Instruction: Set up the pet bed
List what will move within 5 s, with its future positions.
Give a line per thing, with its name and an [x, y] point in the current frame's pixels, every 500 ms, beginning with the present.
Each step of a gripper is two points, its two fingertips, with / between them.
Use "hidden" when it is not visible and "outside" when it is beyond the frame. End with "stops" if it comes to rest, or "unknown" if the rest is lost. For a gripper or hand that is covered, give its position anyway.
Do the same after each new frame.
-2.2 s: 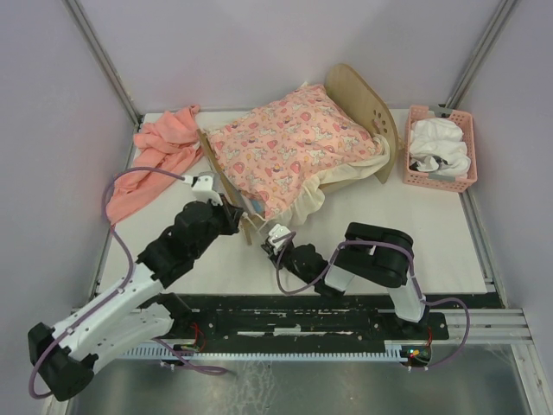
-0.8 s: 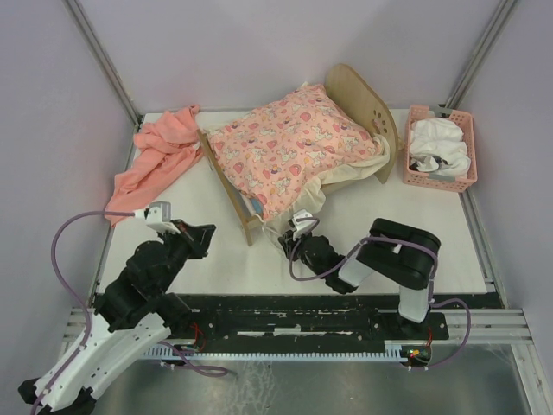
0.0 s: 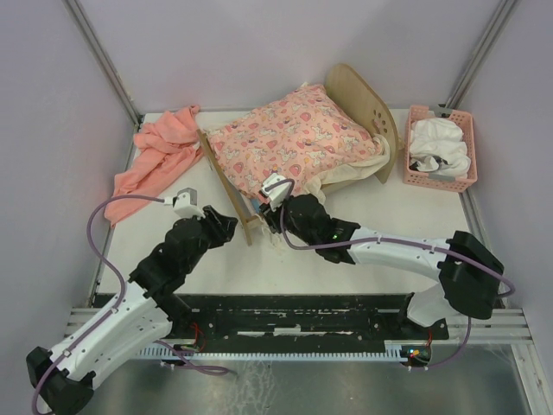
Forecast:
wooden pet bed frame: [299, 157] [299, 157] [299, 157] [299, 157] [299, 157] [299, 157] [298, 158] [296, 163] [295, 164] [295, 168] [299, 168]
pink patterned ruffled mattress: [296, 151] [296, 151] [296, 151] [295, 151] [292, 149] [291, 150] [289, 156] [288, 162] [287, 164] [285, 169] [291, 169]
robot's left gripper: [226, 222]/[235, 219] [226, 212]/[233, 208] [223, 211]/[230, 206] [226, 214]/[233, 210] [229, 212]/[235, 208] [228, 212]/[236, 207] [234, 207]/[243, 204] [227, 211]/[227, 211] [224, 212]/[232, 212] [219, 214]/[233, 213] [213, 202]/[214, 202]
robot's right gripper: [262, 211]/[271, 201] [266, 218]/[272, 212] [261, 212]/[267, 207] [264, 210]/[266, 208] [251, 220]/[251, 220] [254, 227]/[266, 215] [325, 167]/[353, 154] [368, 140]/[397, 133] [374, 138]/[400, 131] [386, 142]/[387, 142] [387, 168]/[389, 168]

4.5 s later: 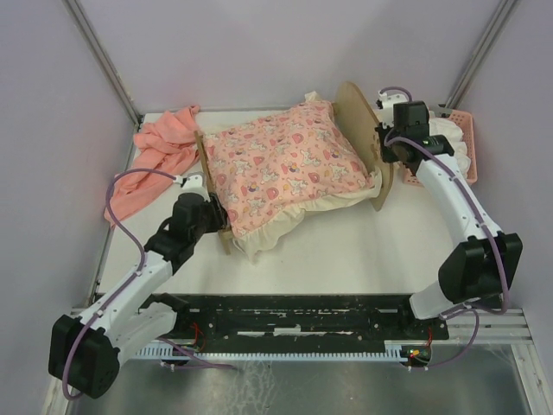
wooden pet bed frame: [295, 169] [300, 168] [298, 169] [289, 167] [284, 168] stops
pink patterned ruffled mattress: [285, 169] [292, 169] [291, 169] [282, 166] [278, 165] stops
pink basket with white cloth: [440, 148] [446, 149] [450, 151] stops
robot's left gripper: [216, 214]/[228, 213] [214, 198]/[216, 198] [201, 173]/[214, 170] [259, 198]/[272, 204] [266, 220]/[279, 226] [261, 221]/[270, 224] [256, 226]/[256, 226] [253, 228]/[263, 230] [255, 226]/[268, 230] [260, 219]/[274, 221] [261, 219]/[261, 219]
robot's right gripper: [386, 152]/[388, 151] [387, 169]/[390, 169] [385, 174]/[387, 174] [373, 173]/[375, 173] [363, 187]/[381, 185] [348, 204]/[362, 194] [321, 228]/[323, 210] [309, 221]/[307, 207] [307, 210]/[307, 210] [306, 220]/[306, 220] [305, 221]/[305, 221]

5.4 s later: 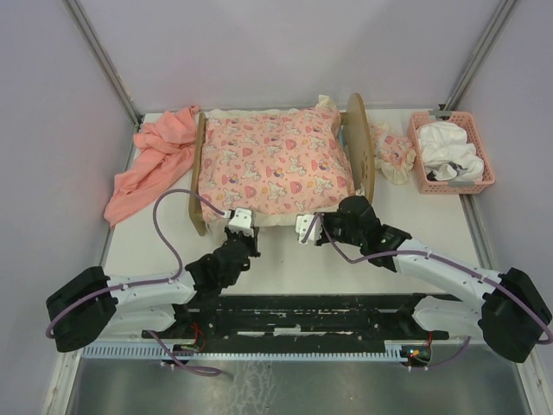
robot's left gripper: [257, 226]/[257, 226] [250, 229]/[253, 230] [257, 219]/[269, 224] [252, 222]/[262, 224] [247, 224]/[247, 224] [254, 216]/[263, 219] [307, 228]/[317, 238] [345, 229]/[352, 244] [353, 225]/[355, 233] [341, 199]/[341, 199] [336, 200]/[336, 200]
robot's right gripper: [309, 220]/[309, 220] [310, 226]/[310, 221] [326, 227]/[331, 210] [347, 220]/[348, 213] [334, 218]/[334, 218] [332, 235]/[343, 224] [357, 194]/[376, 189] [373, 181]/[398, 180] [377, 179]/[402, 180] [375, 193]/[398, 188] [363, 213]/[373, 203]

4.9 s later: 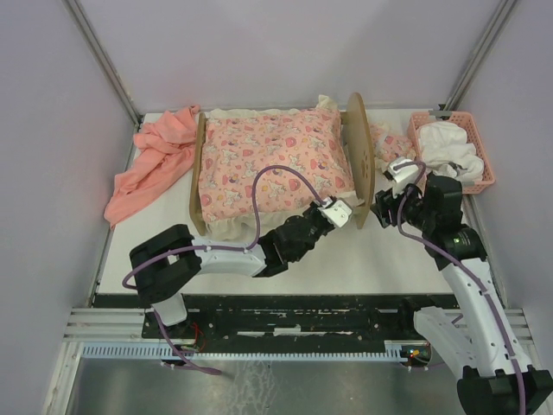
robot's left gripper: [337, 198]/[337, 198] [326, 197]/[326, 197] [316, 193]/[316, 193] stops
robot's right gripper: [370, 206]/[385, 196] [356, 216]/[363, 204] [352, 210]/[357, 198] [348, 212]/[351, 200] [350, 205]/[352, 195] [349, 201]/[351, 192] [353, 196]/[353, 196] [353, 187]/[353, 187] [345, 205]/[346, 203] [344, 217]/[353, 202] [353, 210]/[359, 195]

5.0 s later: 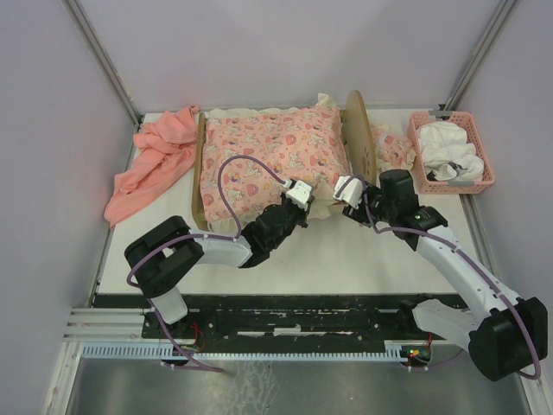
robot's right gripper: [353, 210]/[359, 195] [360, 199]/[360, 199] [364, 209]/[364, 209] [348, 224]/[351, 221] [351, 221]/[357, 220] [350, 212]/[357, 212] [351, 206]/[359, 206] [349, 204]/[357, 205] [353, 203]/[362, 206] [354, 201]/[357, 202] [357, 206]/[357, 206]

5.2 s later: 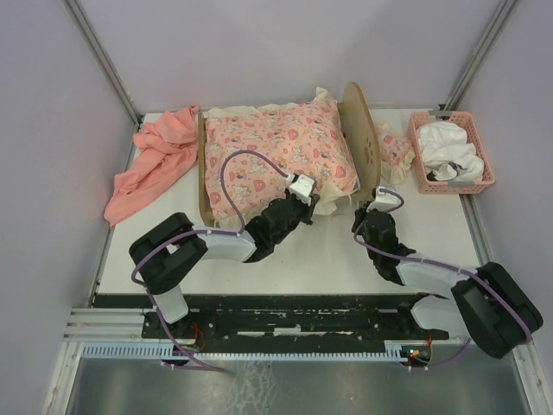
wooden pet bed frame: [289, 161] [288, 162] [286, 164] [281, 167] [276, 171] stops
pink patterned ruffled mattress: [278, 159] [278, 161] [278, 163] [273, 167] [268, 172] [268, 172] [268, 172] [268, 170] stops
robot's left gripper: [319, 195]/[319, 195] [302, 194]/[311, 198] [256, 193]/[267, 196] [279, 232]/[287, 237] [310, 247]/[318, 254] [320, 242]/[328, 249] [326, 243]/[326, 243] [313, 229]/[313, 229] [308, 220]/[308, 220] stops
robot's right gripper: [357, 211]/[357, 211] [353, 224]/[353, 224] [341, 229]/[341, 229] [318, 235]/[318, 235] [326, 235]/[326, 235] [325, 239]/[325, 239] [327, 240]/[330, 239] [331, 237]/[338, 235] [323, 232]/[333, 228] [321, 231]/[321, 231] [318, 248]/[326, 244]

